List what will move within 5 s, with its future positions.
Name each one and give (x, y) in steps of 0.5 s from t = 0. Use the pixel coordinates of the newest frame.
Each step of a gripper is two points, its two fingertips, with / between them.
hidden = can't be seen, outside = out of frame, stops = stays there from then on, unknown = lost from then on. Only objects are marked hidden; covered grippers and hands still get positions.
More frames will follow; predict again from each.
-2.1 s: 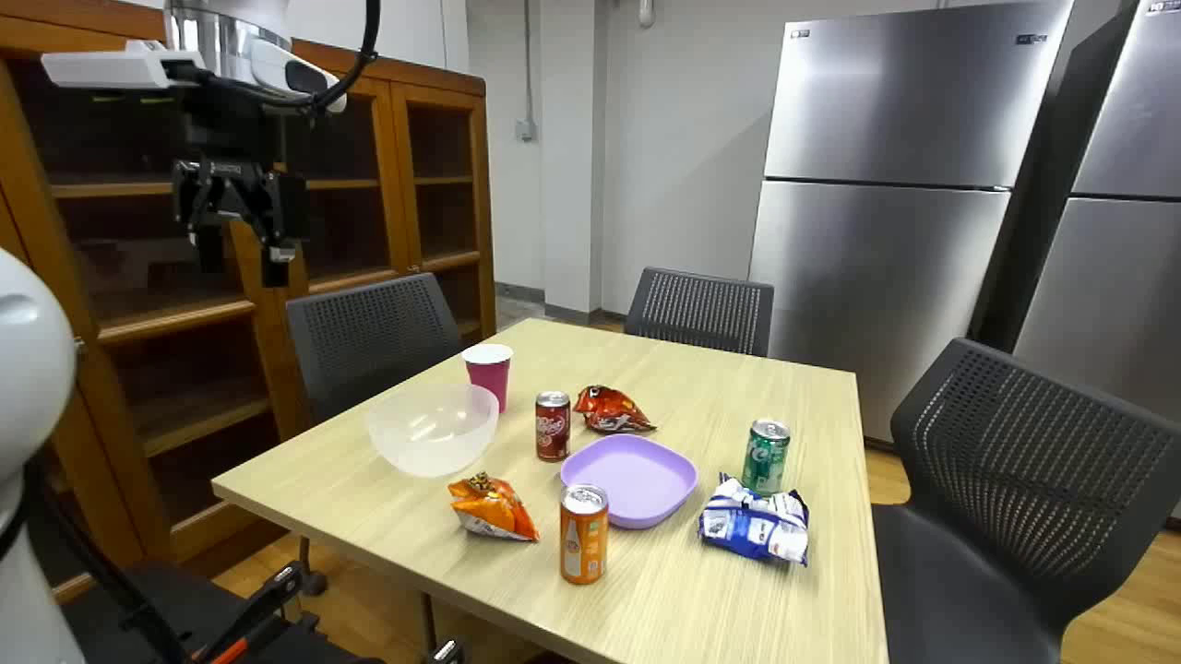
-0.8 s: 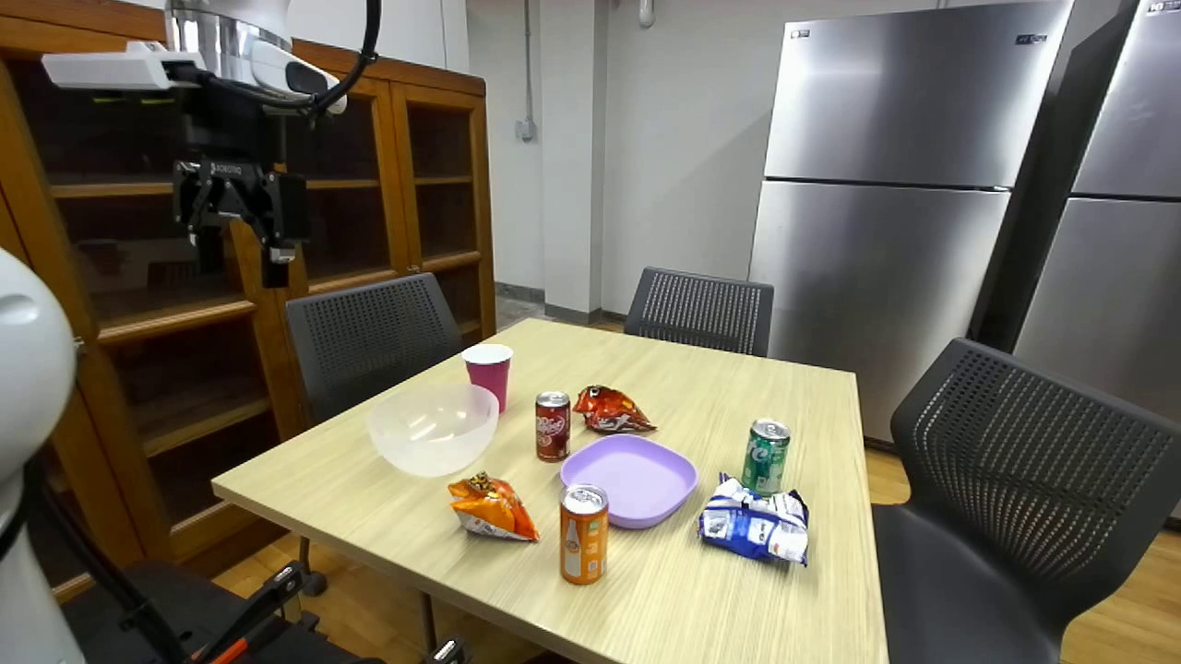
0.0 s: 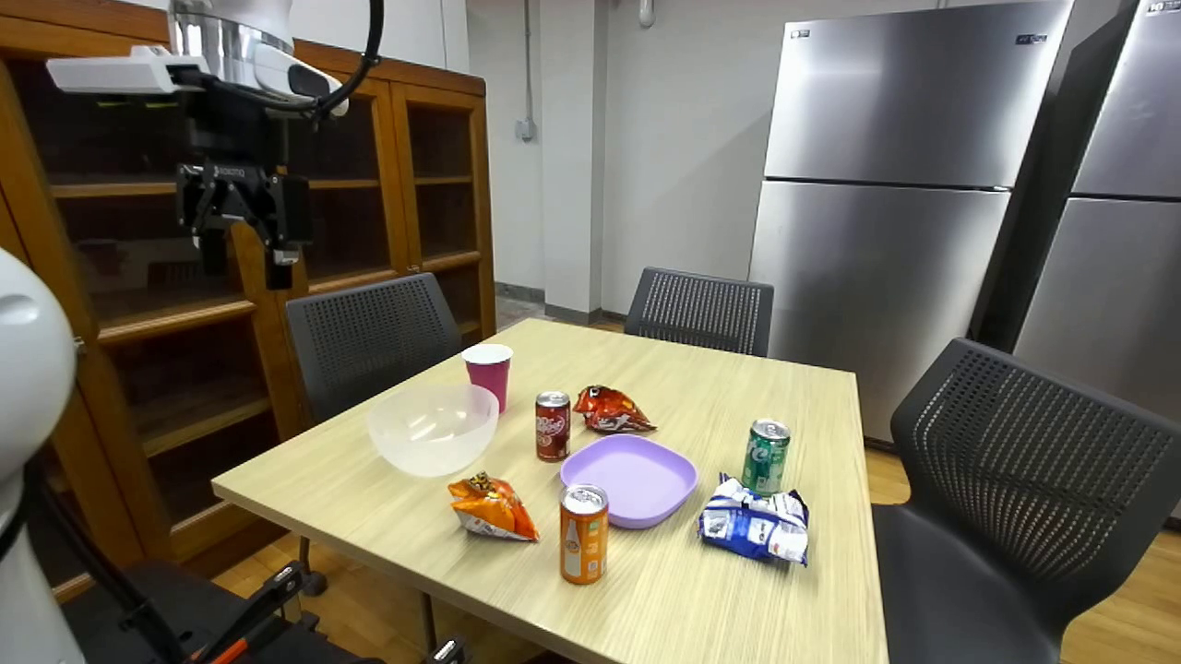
gripper: (284, 286)/(220, 274) (318, 297)/(254, 289) (373, 332)/(310, 318) (426, 369)/(358, 351) (458, 419)/(390, 400) (481, 454)/(413, 436) (486, 457)/(417, 441) (491, 470)/(416, 464) (511, 469)/(438, 474) (527, 472)/(460, 484) (529, 477)/(479, 489)

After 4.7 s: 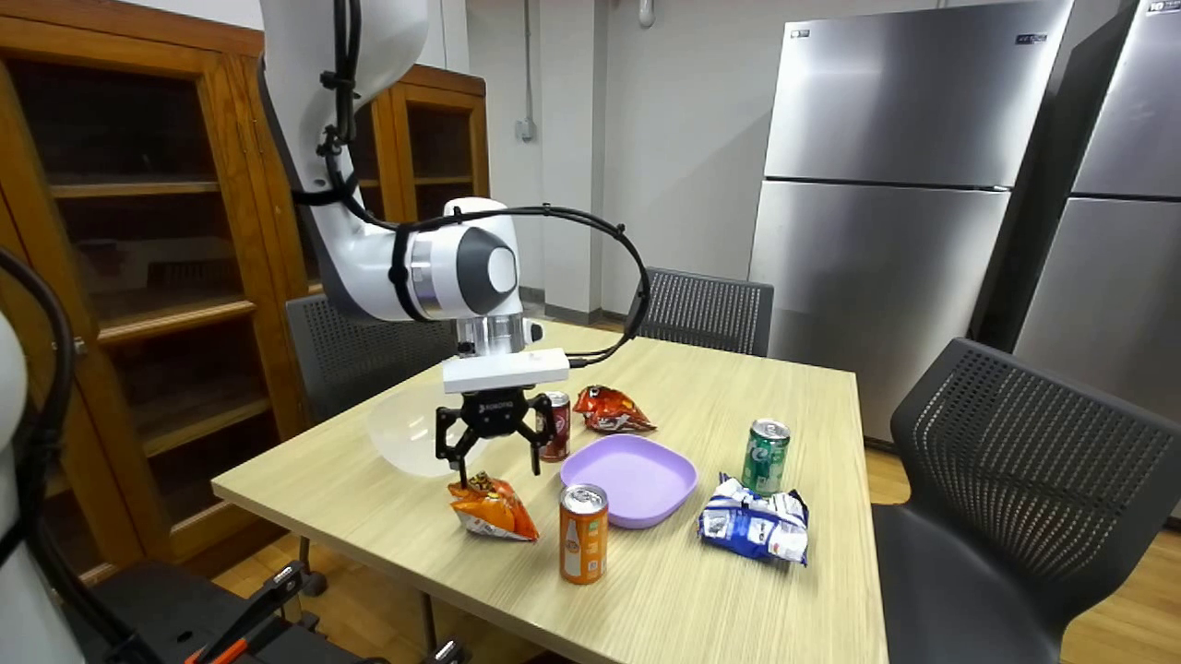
orange snack bag: (491, 509) (494, 509) (511, 509) (512, 473) (513, 437) (476, 381) (426, 367) (419, 384) (422, 405) (421, 430) (421, 435)
gripper: (532, 472)/(467, 486) (523, 482)/(491, 490) (512, 489)/(512, 489) (512, 477)/(512, 477) (511, 418)/(510, 418) (475, 364)/(474, 365) (425, 349)/(424, 349) (412, 365)/(412, 365) (420, 387)/(419, 387) (425, 397)/(415, 401) (449, 367)/(408, 379)

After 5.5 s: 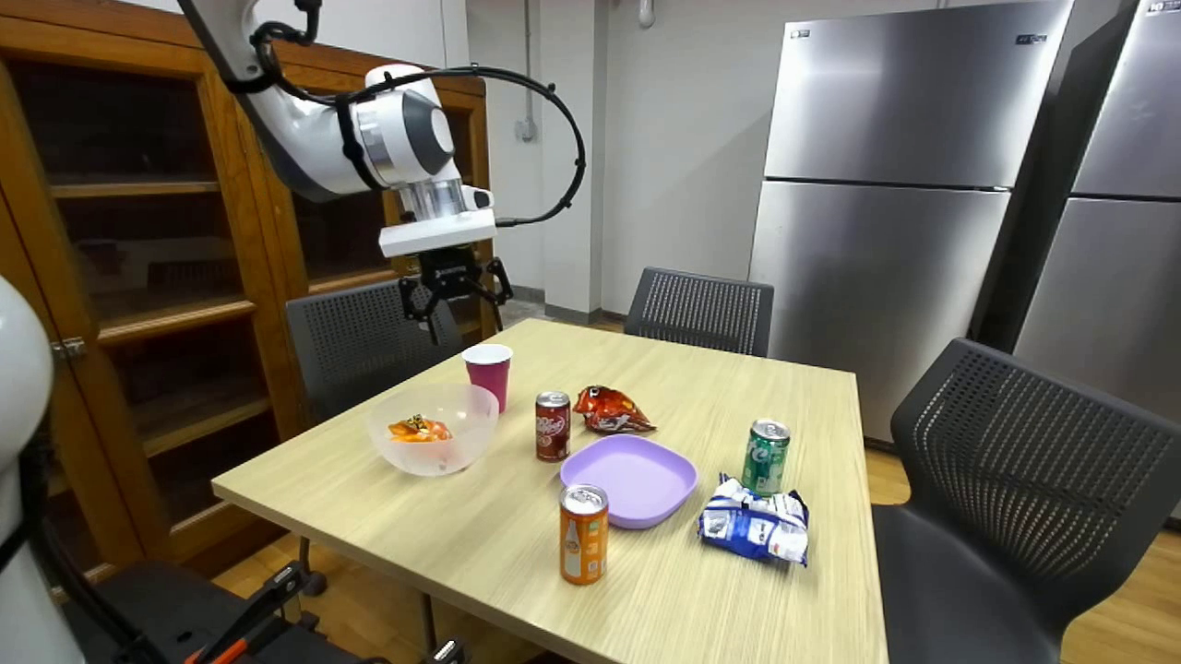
gripper: (499, 328)/(442, 342) (562, 341)/(502, 351) (623, 367)/(558, 370) (676, 397)/(607, 391) (704, 438)/(640, 420) (728, 475)/(676, 446) (754, 503)/(714, 465) (759, 529)/(726, 486) (764, 534)/(733, 489) (766, 532)/(736, 488) (753, 522)/(739, 501)

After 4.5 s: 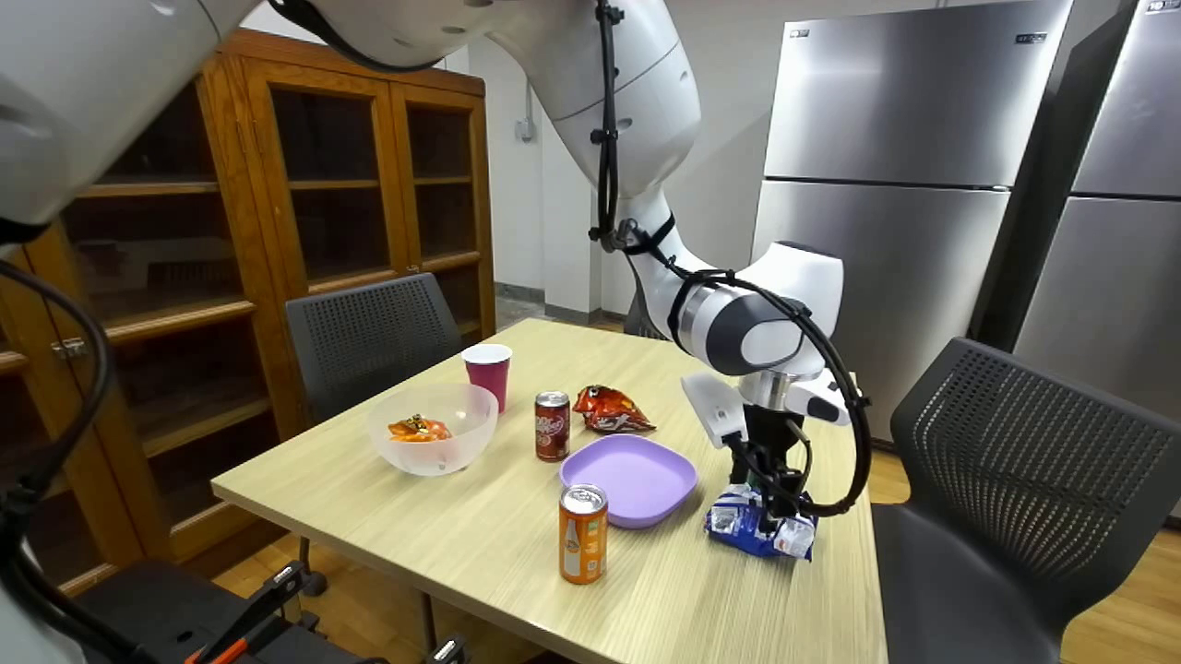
blue and white snack bag: (760, 522) (760, 518) (755, 505) (730, 475) (705, 444) (624, 386) (535, 353) (474, 353) (434, 371) (444, 386) (454, 402)
gripper: (767, 533)/(736, 488) (754, 523)/(738, 500) (743, 502)/(743, 502) (726, 491)/(726, 491) (694, 440)/(693, 440) (616, 384)/(616, 383) (525, 344)/(525, 344) (446, 343)/(446, 342) (425, 366)/(425, 366) (438, 383)/(438, 383) (449, 397)/(448, 397)

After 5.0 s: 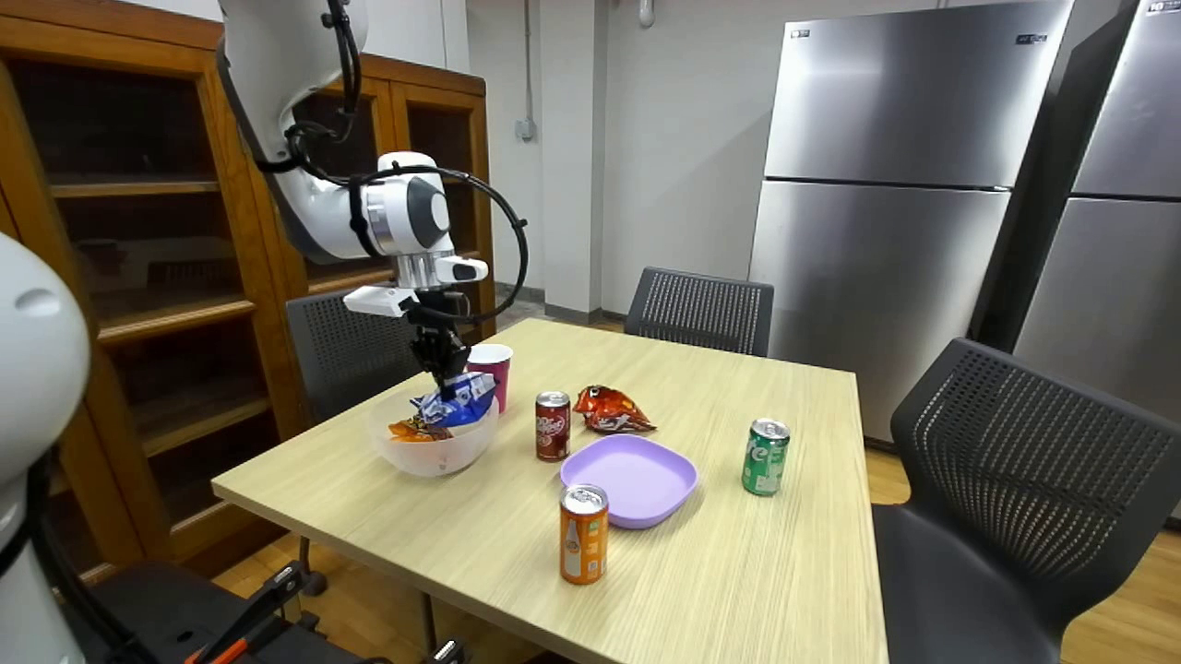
gripper: (449, 397)/(448, 397) (453, 412)/(453, 412) (463, 412)/(452, 410) (478, 386)/(448, 380) (489, 360)/(452, 354) (520, 367)/(476, 358) (558, 388)/(508, 377) (562, 391)/(512, 380) (562, 401)/(514, 390) (564, 404)/(520, 394) (570, 405)/(528, 396)

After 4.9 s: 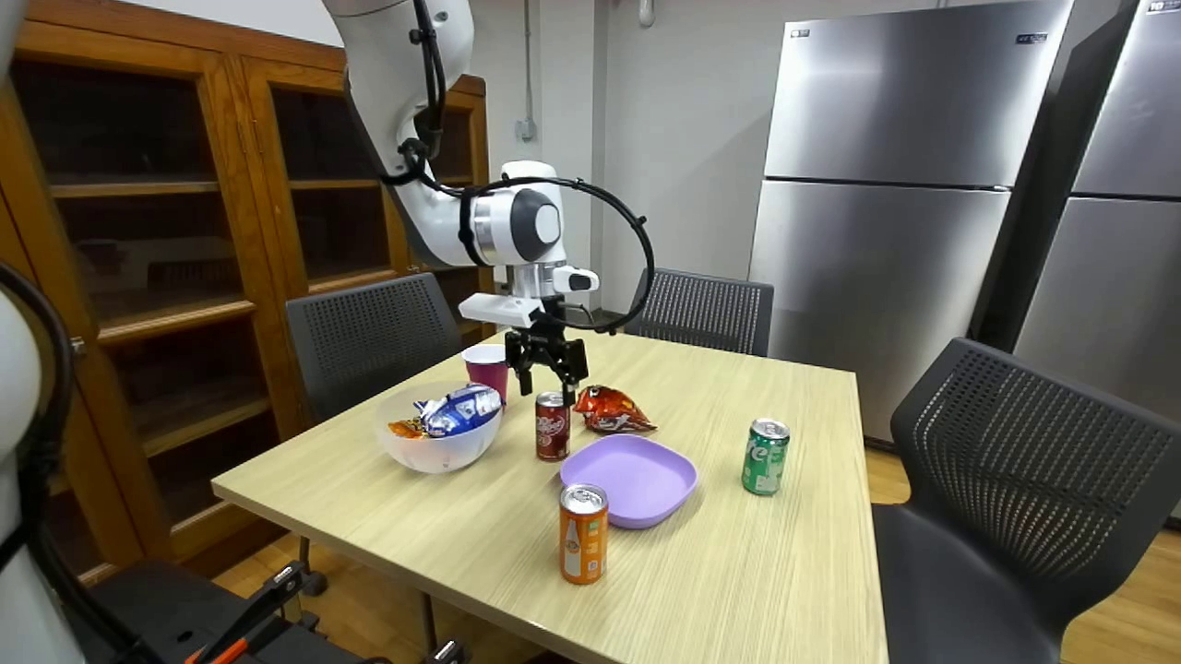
dark red soda can: (552, 426) (553, 426) (554, 426) (563, 411) (582, 403) (605, 416) (620, 430) (624, 439) stops
gripper: (569, 405)/(527, 395) (572, 409)/(531, 400) (568, 413)/(540, 407) (575, 395)/(547, 389) (596, 389)/(569, 382) (622, 405)/(595, 395) (634, 420)/(609, 408) (636, 425)/(611, 411) (643, 411)/(609, 392) (637, 405)/(595, 390) (638, 428)/(583, 419)

